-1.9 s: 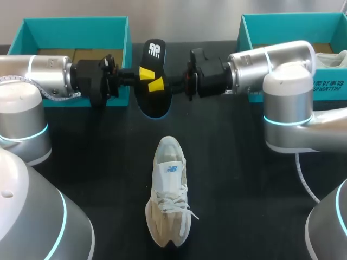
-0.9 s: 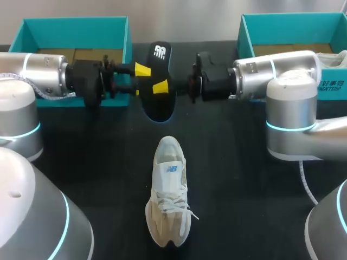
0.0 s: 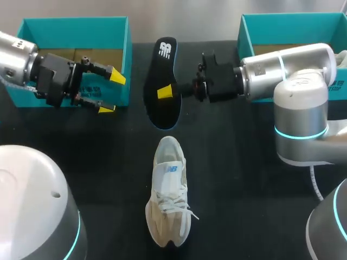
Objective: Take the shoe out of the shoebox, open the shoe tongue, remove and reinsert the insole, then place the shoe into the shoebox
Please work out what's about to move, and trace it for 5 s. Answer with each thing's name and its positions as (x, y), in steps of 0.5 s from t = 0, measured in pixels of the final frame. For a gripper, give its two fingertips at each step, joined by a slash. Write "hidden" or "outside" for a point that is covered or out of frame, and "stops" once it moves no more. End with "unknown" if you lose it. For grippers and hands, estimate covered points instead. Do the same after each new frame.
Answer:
black insole: (163, 86) (166, 86) (171, 89) (176, 92) (176, 94) (175, 98) (175, 105) (175, 107) (174, 110) (173, 113) (172, 116)
robot's left gripper: (124, 86)/(115, 111) (133, 105)/(117, 130) (134, 121)/(114, 149) (132, 126)/(116, 154) (131, 136)/(123, 162) (139, 141)/(136, 167) (141, 147)/(138, 173) (147, 154)/(143, 180) stops
robot's right gripper: (158, 99)/(158, 100) (162, 100)/(162, 101) (169, 109)/(169, 109) (172, 108)/(172, 109) (168, 112)/(169, 112) (168, 117)/(168, 117) (168, 123)/(168, 122) (168, 127)/(168, 127) (168, 131)/(169, 130) (167, 133)/(167, 133) (165, 137)/(166, 136)

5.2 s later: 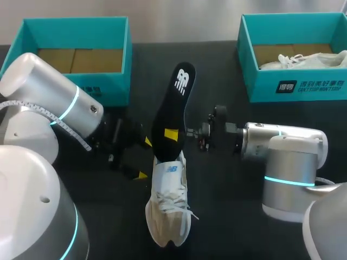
black insole: (171, 117) (171, 121) (171, 126) (172, 135) (173, 143) (172, 147) (168, 146) (167, 145) stops
robot's right gripper: (165, 136)/(165, 135) (165, 139)/(165, 138) (166, 145)/(166, 145) (168, 153)/(168, 152) (169, 162)/(169, 162) (168, 167)/(168, 167) (165, 166)/(166, 164) (164, 164)/(165, 161) (164, 162)/(165, 159) (162, 160)/(163, 156) (159, 152)/(160, 149)

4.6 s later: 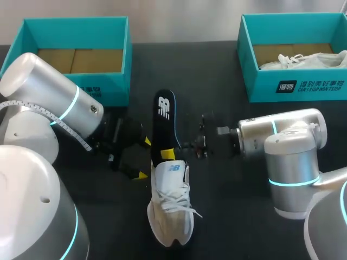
black insole: (167, 143) (167, 143) (167, 145) (169, 154) (169, 162) (169, 164) (169, 164) (169, 171) (170, 179) (170, 180) (170, 182)
robot's right gripper: (162, 158)/(163, 155) (158, 151)/(159, 148) (158, 148)/(158, 147) (162, 156)/(162, 156) (162, 168)/(162, 168) (158, 167)/(159, 162) (158, 159)/(159, 154) (158, 153)/(158, 153) (160, 168)/(160, 168) (156, 166)/(157, 163) (157, 157)/(158, 154)

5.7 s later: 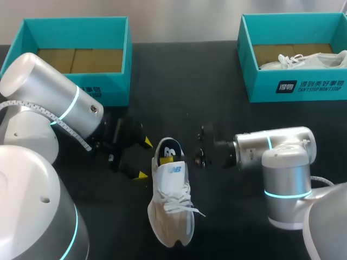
robot's right gripper: (160, 165)/(160, 165) (157, 166)/(158, 164) (158, 159)/(160, 155) (161, 162)/(162, 161) (159, 167)/(160, 166) (159, 160)/(161, 156) (160, 166)/(160, 166) (157, 165)/(158, 162) (156, 165)/(162, 156) (158, 164)/(164, 154) (162, 158)/(171, 147)

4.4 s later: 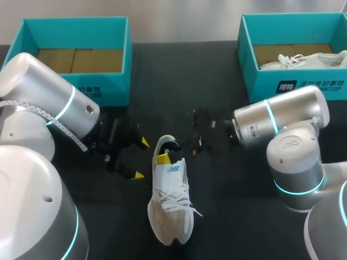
robot's left gripper: (146, 153)/(141, 179) (145, 151)/(140, 178) (135, 148)/(130, 175) (122, 144)/(113, 171) (103, 121)/(89, 146) (83, 100)/(64, 122) (76, 93)/(56, 115) stops
robot's right gripper: (157, 164)/(163, 154) (161, 159)/(169, 149) (172, 152)/(183, 142) (181, 134)/(195, 124) (184, 118)/(203, 110) (181, 114)/(195, 111) (176, 116)/(176, 116) (173, 128)/(173, 128) (156, 142)/(156, 142) (155, 146)/(155, 146) (154, 155)/(154, 155)

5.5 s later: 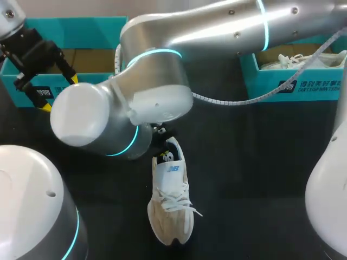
robot's right gripper: (164, 154)/(164, 154) (174, 156)/(174, 156) (175, 156)/(175, 156) (177, 163)/(177, 163) (178, 164)/(178, 164) (182, 160)/(182, 160) (184, 167)/(184, 167) (174, 168)/(174, 168) (177, 163)/(177, 163) (183, 173)/(183, 173) (178, 173)/(178, 173)

